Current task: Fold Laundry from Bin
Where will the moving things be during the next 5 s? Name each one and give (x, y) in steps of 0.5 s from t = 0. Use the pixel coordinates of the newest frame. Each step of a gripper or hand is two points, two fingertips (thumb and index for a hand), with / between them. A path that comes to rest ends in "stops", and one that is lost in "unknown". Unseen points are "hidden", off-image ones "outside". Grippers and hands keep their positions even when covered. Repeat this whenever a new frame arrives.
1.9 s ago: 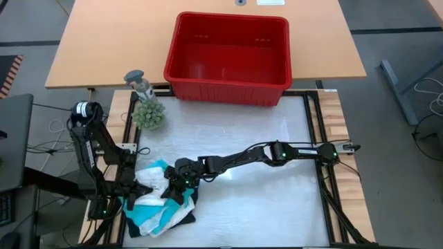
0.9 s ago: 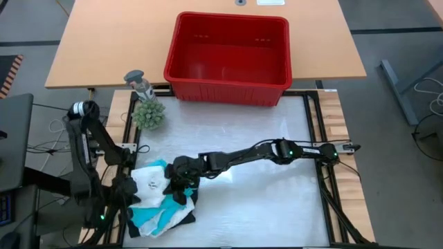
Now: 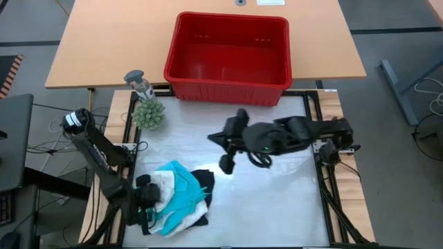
stack of folded clothes: (176, 199) (210, 186) (222, 178) stops
robot's left gripper: (157, 198)/(157, 198) (190, 184)/(190, 184) (209, 174)/(209, 175) (201, 158)/(201, 162) (157, 142)/(159, 144) (165, 149)/(169, 152) (181, 158)/(185, 157) (183, 156)/(186, 154) stops
robot's right gripper: (207, 137)/(207, 137) (218, 140)/(219, 140) (221, 140)/(221, 139) (241, 151)/(246, 144) (267, 160)/(277, 155) (262, 169)/(270, 170) (260, 172)/(268, 174) (248, 176)/(256, 179) (257, 186)/(265, 189) (252, 181)/(260, 184) (247, 177)/(254, 181)

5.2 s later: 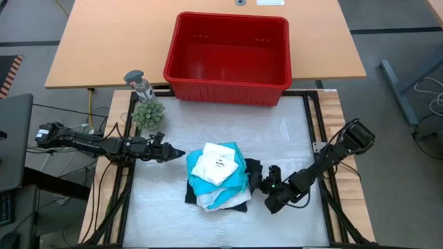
stack of folded clothes: (221, 177) (221, 178) (221, 178) (221, 178) (221, 178) (219, 177) (217, 175) (216, 174) (214, 173) (212, 172) (211, 170)
robot's left gripper: (182, 155)/(185, 153) (182, 156)/(185, 153) (182, 156)/(185, 154) (181, 157)/(185, 153) (181, 157)/(185, 153) (181, 157)/(185, 154) (176, 168)/(181, 164) (178, 169)/(183, 165) (185, 177)/(191, 174) (188, 177)/(193, 174) (191, 173)/(193, 173)
robot's right gripper: (246, 178)/(253, 181) (250, 185)/(255, 188) (252, 185)/(257, 186) (249, 196)/(253, 198) (249, 192)/(255, 194) (246, 178)/(252, 181) (243, 177)/(250, 179) (243, 175)/(249, 178) (242, 175)/(248, 177) (231, 171)/(238, 172) (229, 168)/(230, 168)

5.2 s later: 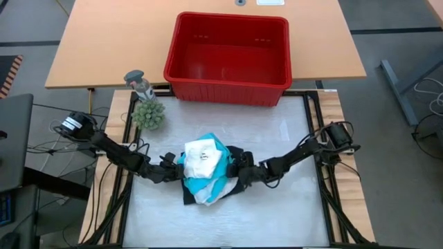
stack of folded clothes: (210, 169) (209, 163) (212, 145) (213, 117) (213, 87) (214, 61) (216, 54) (218, 46) (221, 49) (224, 56) (225, 58)
hand on the right: outside outside outside outside outside outside outside (235, 203)/(245, 199) (241, 201)/(254, 197) (250, 197)/(265, 194) (254, 195)/(271, 192)
robot's left gripper: (192, 172)/(193, 172) (194, 167)/(195, 167) (198, 149)/(199, 148) (202, 132)/(203, 131) (198, 103)/(198, 102) (206, 65)/(207, 64) (214, 24)/(215, 23) (210, 40)/(212, 39) (213, 59)/(215, 58) (209, 59)/(213, 57) (206, 61)/(211, 59)
robot's right gripper: (225, 167)/(226, 167) (222, 165)/(223, 165) (221, 141)/(222, 141) (218, 124)/(219, 123) (216, 94)/(217, 93) (227, 59)/(229, 59) (225, 21)/(226, 22) (221, 43)/(222, 43) (232, 55)/(234, 55) (239, 57)/(244, 58) (243, 57)/(249, 59)

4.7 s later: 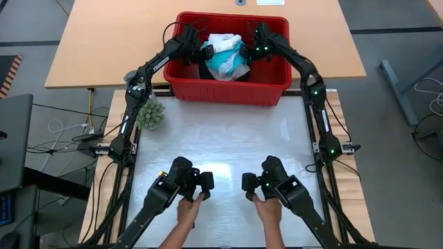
hand on the left: (203, 194)/(188, 193) (200, 197)/(182, 193) (195, 197)/(170, 191) (192, 195)/(166, 190) (192, 189)/(169, 190) (193, 185)/(172, 189) (197, 184)/(177, 187) (201, 187)/(184, 189) (201, 192)/(188, 191) (199, 197)/(189, 195) (197, 200)/(189, 198)
hand on the right: (253, 196)/(269, 193) (255, 195)/(273, 192) (256, 195)/(275, 192) (260, 191)/(279, 188) (262, 190)/(281, 188) (259, 190)/(278, 186) (253, 189)/(272, 185) (247, 192)/(264, 189) (240, 195)/(254, 193) (238, 198)/(249, 195) (239, 200)/(249, 197)
robot's left gripper: (207, 60)/(212, 58) (205, 61)/(211, 60) (199, 64)/(209, 62) (195, 64)/(205, 61) (197, 62)/(206, 55) (195, 50)/(204, 43) (207, 25)/(214, 19) (208, 32)/(215, 24) (217, 37)/(220, 33) (215, 52)/(215, 52) (210, 64)/(210, 64)
robot's right gripper: (242, 57)/(249, 59) (243, 57)/(249, 59) (242, 57)/(249, 59) (244, 48)/(251, 50) (245, 45)/(251, 47) (245, 39)/(251, 40) (233, 26)/(236, 26) (233, 26)/(233, 26) (222, 43)/(222, 43) (222, 54)/(222, 54) (225, 62)/(225, 62)

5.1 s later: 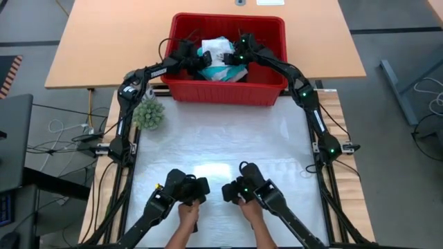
hand on the left: (197, 201)/(188, 199) (198, 194)/(189, 193) (198, 188)/(190, 188) (198, 180)/(190, 181) (205, 186)/(197, 186) (205, 193)/(197, 193) (206, 183)/(196, 183) (195, 192)/(183, 188) outside outside outside
hand on the right: (239, 201)/(249, 197) (241, 196)/(252, 193) (243, 192)/(254, 190) (240, 184)/(251, 183) (237, 187)/(247, 185) (237, 192)/(246, 190) (243, 183)/(253, 181) (262, 191)/(273, 187) outside outside outside
robot's left gripper: (210, 64)/(210, 64) (212, 65)/(212, 65) (216, 48)/(216, 48) (210, 33)/(210, 33) (217, 45)/(217, 45) (216, 61)/(216, 61) (219, 47)/(219, 47) (220, 27)/(220, 27) (199, 6)/(199, 6) (168, 44)/(168, 44) (151, 79)/(151, 79)
robot's right gripper: (225, 65)/(225, 65) (224, 65)/(224, 65) (227, 50)/(227, 50) (226, 35)/(226, 35) (224, 44)/(225, 44) (224, 61)/(224, 61) (228, 46)/(228, 46) (236, 23)/(236, 23) (254, 34)/(255, 34) (265, 79)/(264, 79) (250, 93)/(249, 93)

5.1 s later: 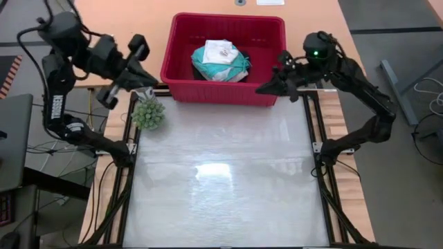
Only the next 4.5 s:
robot's left gripper: (155, 80)/(155, 80) (136, 93)/(136, 93) (149, 114)/(149, 114) (133, 115)/(133, 115) (146, 128)/(146, 128) (164, 135)/(164, 135) (169, 138)/(169, 138) (173, 141)/(173, 141) (175, 146)/(175, 146) (175, 145)/(175, 145)
robot's right gripper: (253, 96)/(253, 95) (267, 123)/(266, 122) (288, 133)/(287, 131) (318, 127)/(317, 125) (306, 136)/(306, 135) (288, 148)/(287, 147) (283, 163)/(283, 162) stops

